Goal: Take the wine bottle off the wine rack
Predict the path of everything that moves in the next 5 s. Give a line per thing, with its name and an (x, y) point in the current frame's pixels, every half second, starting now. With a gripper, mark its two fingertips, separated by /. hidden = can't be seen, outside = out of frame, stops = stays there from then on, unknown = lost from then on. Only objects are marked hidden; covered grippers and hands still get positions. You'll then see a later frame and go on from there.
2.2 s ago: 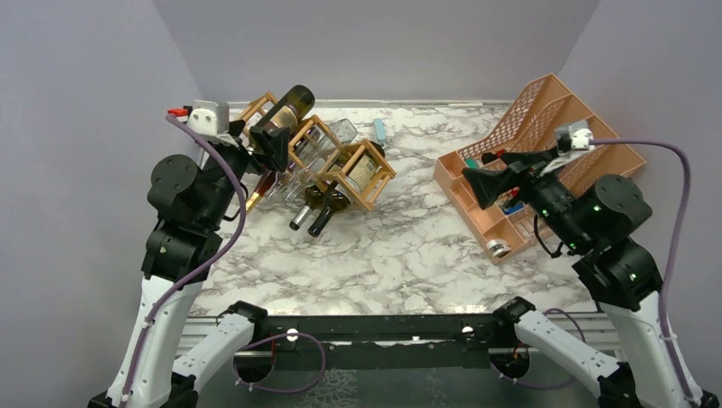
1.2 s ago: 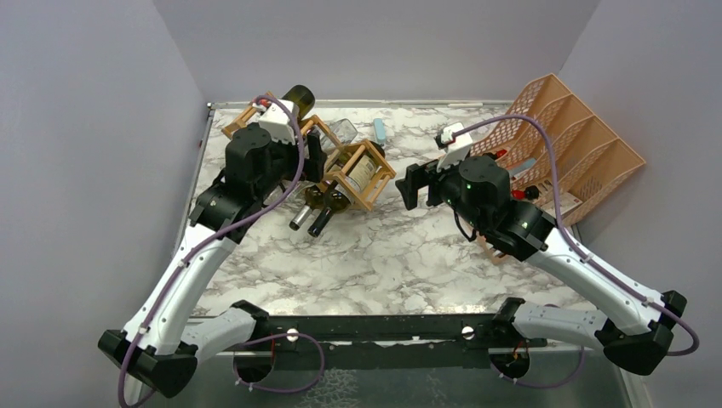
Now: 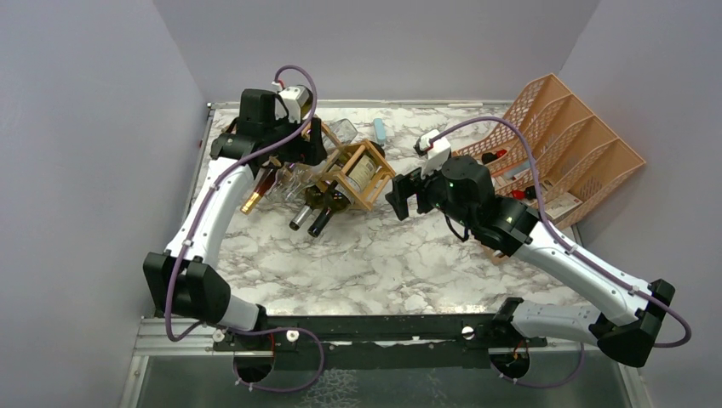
clear glass bottle: (320, 156) (320, 156) (320, 156) (320, 156) (320, 154) (318, 149) (325, 147) (357, 164) (383, 184) (389, 187) (395, 190)
robot's left gripper: (296, 148)/(325, 154) (320, 136)/(347, 145) (316, 145)/(345, 158) (317, 148)/(340, 160) (315, 141)/(338, 152) (309, 130)/(333, 141) (308, 124)/(334, 134) (365, 160)/(383, 161) (393, 177)/(407, 170) (403, 185)/(414, 171) (406, 191)/(414, 174)
robot's right gripper: (388, 195)/(419, 176) (387, 195)/(419, 177) (388, 200)/(420, 181) (390, 200)/(422, 182) (391, 200)/(423, 181) (391, 200)/(423, 182) (392, 206)/(421, 181) (399, 254)/(407, 211) (400, 256)/(394, 224) (395, 243)/(390, 219) (388, 237)/(385, 220)

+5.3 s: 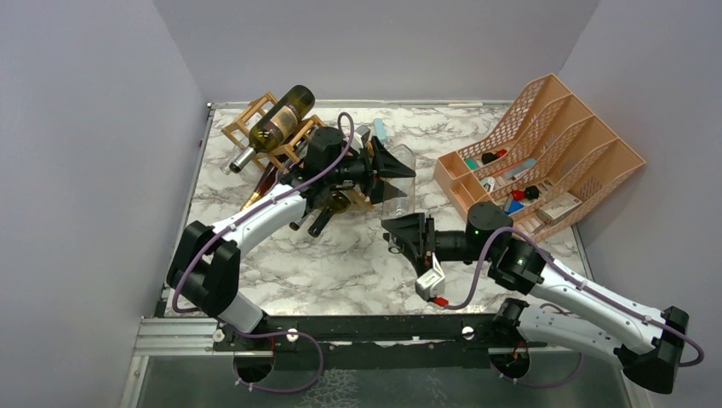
clear glass bottle: (398, 192) (400, 189) (406, 190) (419, 191) (426, 185) (427, 174) (429, 167) (435, 159) stops
robot's left gripper: (407, 192)/(415, 174) (408, 195)/(418, 170) (392, 192)/(401, 171) (383, 171)/(390, 154) (365, 139)/(380, 142) (332, 167)/(356, 174) (319, 177)/(346, 183) (315, 176)/(343, 182) (310, 177)/(340, 183) (301, 197)/(333, 201) (306, 219)/(334, 222)
robot's right gripper: (384, 235)/(382, 223) (383, 224)/(382, 211) (391, 211)/(394, 198) (402, 198)/(409, 185) (412, 175)/(421, 166) (423, 143)/(435, 139) (426, 137)/(437, 135) (434, 130)/(445, 130) (428, 128)/(454, 128) (434, 128)/(471, 125) (395, 195)/(416, 178)

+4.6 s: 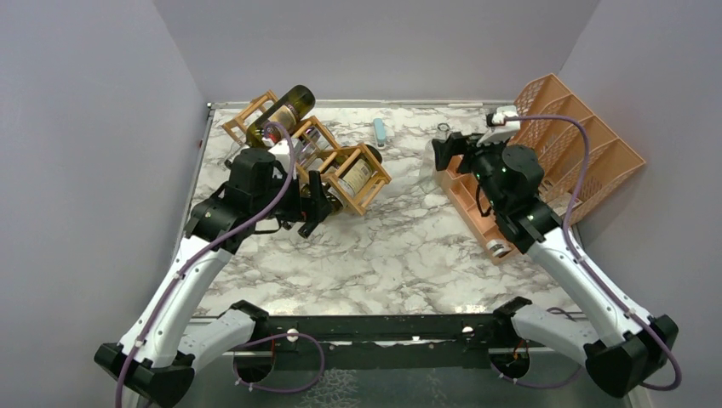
black-capped wine bottle with cream label: (343, 188) (343, 188) (343, 188) (344, 184) (347, 173) (347, 172) (347, 172) (346, 173) (341, 185) (336, 195) (330, 200)
wooden wine rack: (307, 154) (307, 154) (307, 154) (304, 152) (299, 144) stops
robot's left gripper: (301, 204)/(332, 208) (305, 219)/(333, 221) (306, 214)/(328, 216) (310, 218)/(328, 219) (320, 219)/(336, 218) (326, 208)/(340, 207) (332, 199)/(342, 199) (333, 200)/(341, 201) (325, 215)/(334, 215) (320, 228)/(328, 227) (314, 225)/(323, 223)
robot's right gripper: (434, 140)/(471, 135) (385, 205)/(405, 188) (370, 193)/(389, 191) (371, 184)/(382, 185) (372, 166)/(383, 166) (372, 165)/(383, 165) stops

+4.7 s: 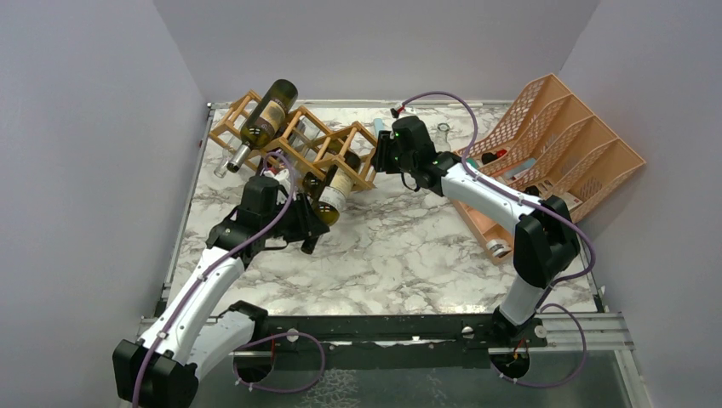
black-capped wine bottle with cream label: (334, 198) (328, 201) (322, 204) (320, 213) (321, 222) (324, 235) (324, 238) (324, 239) (331, 243) (368, 230) (408, 213)
robot's left gripper: (320, 230)/(328, 228) (313, 227)/(322, 225) (305, 232)/(314, 230) (298, 239)/(308, 237) (299, 248)/(309, 248) (303, 257)/(313, 256) (305, 261)/(315, 262) (306, 261)/(315, 261) (299, 255)/(327, 256) (293, 222)/(325, 224) (279, 210)/(314, 211)
robot's right gripper: (370, 162)/(381, 162) (369, 160)/(381, 160) (369, 159)/(381, 158) (360, 160)/(386, 154) (371, 172)/(398, 151) (345, 259)/(341, 219) (318, 270)/(307, 232) (318, 262)/(311, 229) (325, 268)/(321, 236) (351, 251)/(360, 221) (387, 215)/(409, 198)

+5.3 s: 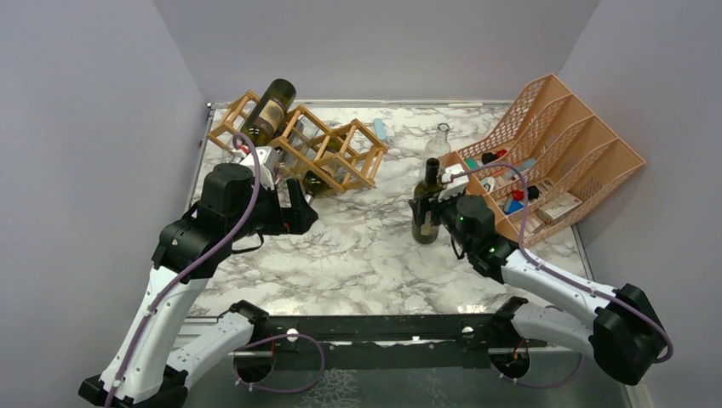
black-capped wine bottle with cream label: (428, 205) (447, 183) (449, 180) stops
robot's left gripper: (283, 214)/(317, 215) (286, 216)/(319, 217) (286, 217)/(318, 219) (287, 217)/(319, 219) (287, 217)/(319, 218) (290, 214)/(322, 215) (280, 174)/(316, 175) (306, 161)/(337, 160) (332, 160)/(358, 156) (348, 161)/(371, 155) (331, 167)/(359, 166)
robot's right gripper: (412, 198)/(438, 189) (437, 171)/(465, 169) (438, 168)/(465, 167) (434, 166)/(461, 164) (431, 166)/(462, 162) (443, 161)/(477, 159) (416, 205)/(441, 189) (404, 221)/(421, 201) stops

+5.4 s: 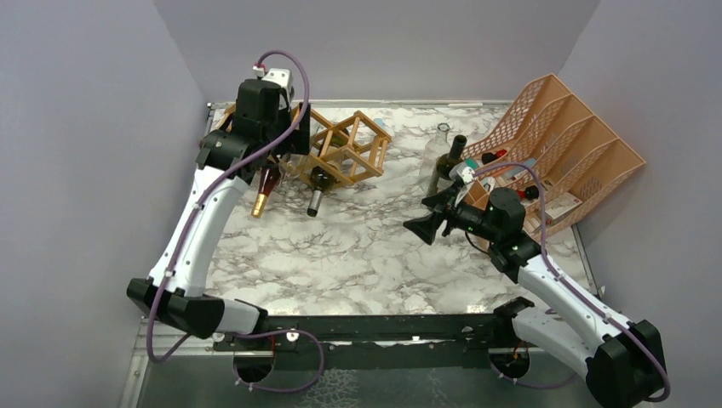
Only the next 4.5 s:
large green bottle with brown label: hidden (271, 123) (271, 123) (271, 123) (269, 124) (265, 127) (257, 132) (286, 153) (314, 170) (333, 177)
robot's left gripper: (264, 136)/(302, 139) (247, 104)/(282, 111) (254, 106)/(285, 115) (254, 108)/(283, 115) (251, 112)/(282, 117) (249, 120)/(278, 123) (239, 119)/(270, 120) (282, 139)/(307, 137) (320, 159)/(336, 153) (344, 170)/(360, 165)
robot's right gripper: (405, 222)/(422, 201) (406, 222)/(423, 200) (406, 222)/(423, 201) (406, 222)/(423, 201) (406, 222)/(423, 201) (406, 222)/(423, 200) (407, 218)/(425, 199) (402, 225)/(418, 205) (367, 214)/(379, 187) (363, 191)/(377, 162)

